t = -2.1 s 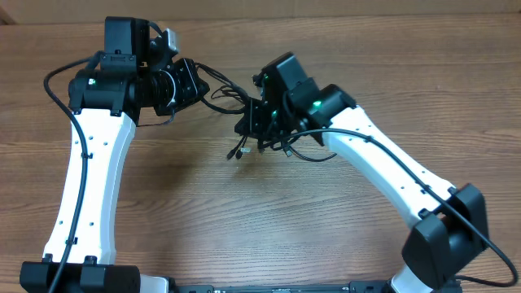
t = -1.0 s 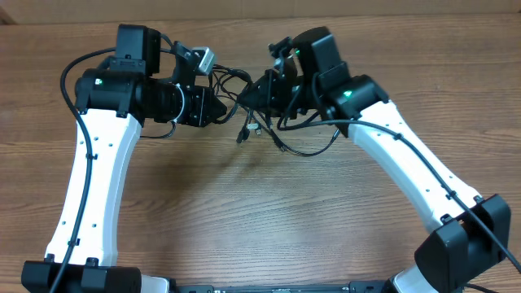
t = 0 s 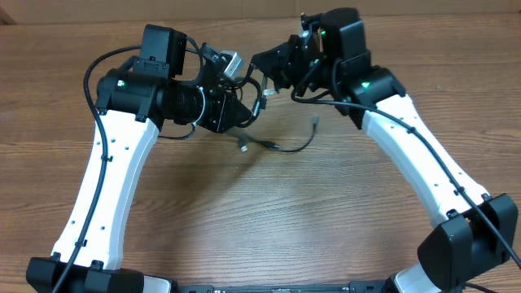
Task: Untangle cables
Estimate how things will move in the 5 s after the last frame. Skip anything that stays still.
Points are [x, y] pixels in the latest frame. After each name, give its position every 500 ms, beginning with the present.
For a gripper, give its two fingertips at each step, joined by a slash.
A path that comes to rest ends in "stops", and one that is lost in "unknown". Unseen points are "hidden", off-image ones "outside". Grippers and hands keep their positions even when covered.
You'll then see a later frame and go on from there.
black cable with white tag: [243, 104] [221, 108] [221, 105] [221, 102] [224, 98] [228, 94] [231, 90] [228, 103] [237, 104] [250, 98] [244, 95]
black cable with black plugs: [237, 116] [214, 118] [219, 115] [223, 112] [227, 108] [231, 103] [234, 98] [230, 110] [239, 111] [252, 104] [247, 103]
black cable with silver plug: [256, 126] [234, 129] [237, 125] [239, 122] [243, 118] [248, 115] [252, 112] [242, 118] [249, 120] [263, 120] [260, 120]
robot's left gripper: [251, 115]/[251, 115] [262, 91]/[262, 91] [249, 66]/[249, 66] [235, 64]/[235, 64] [227, 71]/[228, 71] [230, 71]/[230, 71] [240, 68]/[241, 68] [247, 90]/[248, 90] [256, 92]/[256, 92] [254, 95]/[254, 95] [247, 86]/[248, 86]
robot's right gripper: [255, 61]/[255, 61] [248, 70]/[248, 70] [235, 84]/[249, 95] [276, 65]/[296, 86] [267, 91]/[290, 102] [261, 107]/[272, 114] [258, 120]/[258, 120] [262, 85]/[262, 85] [264, 86]/[268, 88] [267, 114]/[280, 121] [260, 129]/[269, 132]

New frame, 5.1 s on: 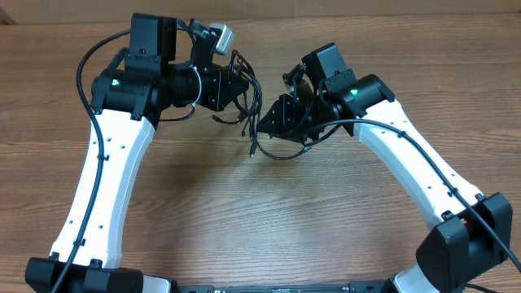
black cable with white tag: [243, 94] [240, 95] [239, 98] [247, 102] [239, 102] [235, 101] [232, 97] [221, 107] [227, 112] [226, 111] [223, 108]
black cable with black plugs: [246, 103] [242, 101] [242, 103] [250, 109] [242, 109] [239, 107] [237, 105] [230, 110] [230, 116] stops
black cable with silver plug: [260, 120] [257, 119] [257, 118] [263, 118] [259, 119] [258, 120] [257, 118] [253, 120] [250, 122] stops
robot's left gripper: [247, 84]/[247, 84] [246, 83]/[247, 83] [245, 98]/[246, 98] [253, 98]/[253, 98] [240, 93]/[240, 93] [237, 93]/[237, 93] [233, 92]/[233, 92] [245, 100]/[245, 100] [271, 101]/[272, 101] [247, 81]/[247, 81] [230, 73]/[230, 73]
robot's right gripper: [260, 129]/[268, 132] [256, 133]/[256, 133] [264, 86]/[264, 86] [265, 92]/[266, 92] [265, 115]/[275, 120] [246, 140]/[252, 142] [253, 133]/[253, 133] [256, 95]/[256, 95] [248, 89]/[248, 89] [244, 102]/[244, 102] [235, 100]/[253, 116]

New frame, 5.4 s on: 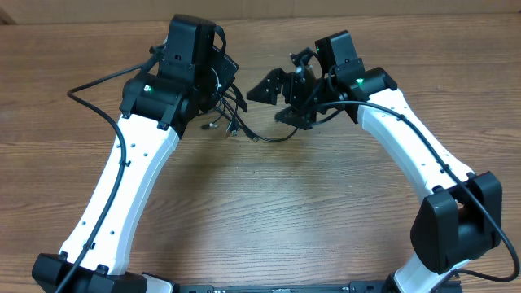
black cable with white tag: [221, 106] [239, 100] [239, 101] [238, 105] [241, 107] [230, 104] [205, 117] [186, 146] stops
black cable with black plugs: [227, 112] [247, 107] [246, 107] [243, 110] [246, 113] [238, 110] [221, 114] [208, 130] stops
black cable with silver plug: [245, 119] [265, 125] [265, 132] [265, 133] [265, 135] [261, 135] [250, 138] [236, 146] stops
robot's left gripper: [227, 70]/[227, 70] [245, 90]/[245, 90] [237, 95]/[237, 95] [234, 95]/[234, 95] [242, 100]/[242, 100] [224, 107]/[224, 107] [177, 93]/[181, 92] [215, 111]/[234, 117] [203, 135]/[217, 133] [189, 132]/[206, 124] [190, 130]/[191, 129]
robot's right gripper: [251, 99]/[275, 117] [272, 102]/[296, 111] [254, 108]/[274, 110] [252, 102]/[274, 101] [235, 91]/[257, 86] [293, 58]/[295, 58] [375, 74]/[375, 74] [365, 77]/[390, 88] [364, 77]/[391, 89] [366, 77]/[395, 89] [366, 77]/[396, 89]

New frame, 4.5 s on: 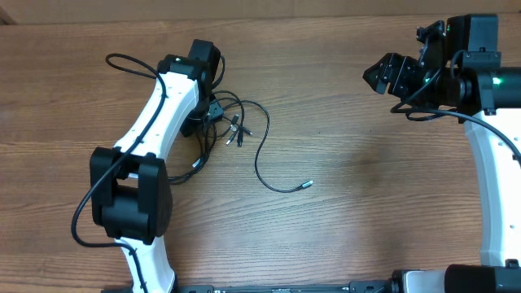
black cable with white tag: [186, 146] [186, 145] [185, 102] [180, 57] [170, 73] [167, 70] [166, 71] [162, 78] [157, 85] [150, 89] [124, 79]
black cable with black plugs: [208, 130] [208, 130] [210, 122] [212, 114] [212, 119] [211, 124] [213, 126] [214, 129] [215, 131] stops
black cable with silver plug: [236, 146] [236, 146] [238, 137] [240, 127] [241, 129] [241, 132] [241, 132] [239, 134] [236, 136] [232, 139] [220, 145]
robot's left gripper: [190, 132]/[206, 123] [189, 130]/[191, 129] [199, 53]/[199, 53] outside outside outside outside outside outside outside outside
robot's right gripper: [366, 77]/[395, 89] [366, 77]/[396, 89] [361, 75]/[390, 86] [319, 80]/[346, 83] [243, 87]/[267, 90] [179, 99]/[207, 88] [175, 77]/[185, 70] [258, 51]/[258, 51] [224, 69]/[253, 54] [163, 101]/[184, 78] [169, 124]/[189, 107]

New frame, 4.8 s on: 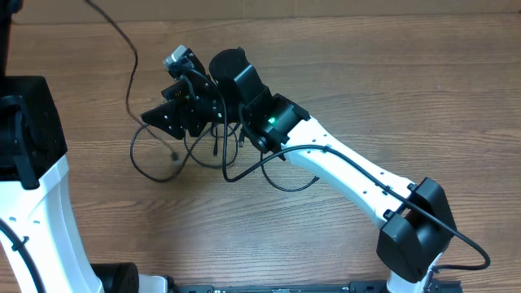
black cable with white tag: [132, 77] [109, 83] [50, 176] [47, 174] [42, 167] [39, 160] stops
black cable with black plugs: [215, 134] [214, 133] [214, 133] [214, 133] [214, 133] [214, 133] [214, 133] [214, 131] [243, 64] [159, 78] [93, 107]
black cable with silver plug: [220, 145] [220, 145] [220, 145] [220, 145] [220, 145] [220, 145] [220, 145] [220, 145] [269, 119] [286, 125] [287, 129]
robot's left gripper: outside outside outside outside outside [149, 84]/[183, 77] [221, 127]/[244, 119] [230, 138]/[230, 138] [238, 10]/[238, 10] outside outside
robot's right gripper: [151, 118]/[168, 97] [233, 118]/[256, 112] [253, 115]/[280, 110] [255, 117]/[281, 112] [254, 116]/[281, 111] [306, 72]/[339, 78] [313, 72]/[347, 80] [313, 73]/[347, 81] [313, 72]/[346, 80] [302, 74]/[331, 81] [307, 84]/[338, 92]

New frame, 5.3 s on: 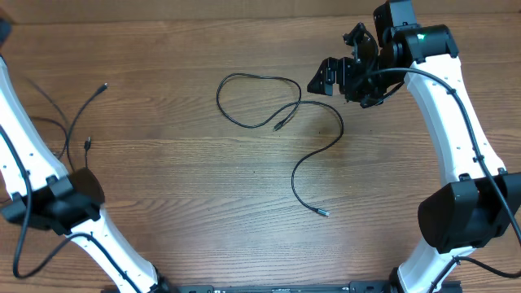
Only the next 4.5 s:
black cable with black plugs: [60, 124] [60, 137] stops
black cable with silver plug: [287, 129] [287, 129] [287, 129] [287, 129] [222, 89] [132, 53] [41, 84] [64, 134] stops
robot's left gripper: outside [80, 69]/[112, 40] [194, 102]/[216, 89] [217, 115]/[226, 108] [210, 99]/[210, 99] outside outside/[7, 44] [14, 94]/[46, 53] [24, 102]/[56, 60] [24, 102]/[56, 60]
robot's right gripper: [311, 89]/[344, 96] [330, 84]/[364, 93] [333, 85]/[367, 96] [334, 89]/[367, 99] [334, 89]/[367, 99] [334, 90]/[367, 100] [332, 96]/[366, 107] [338, 95]/[374, 106] [392, 132]/[440, 136] [406, 116]/[459, 119]

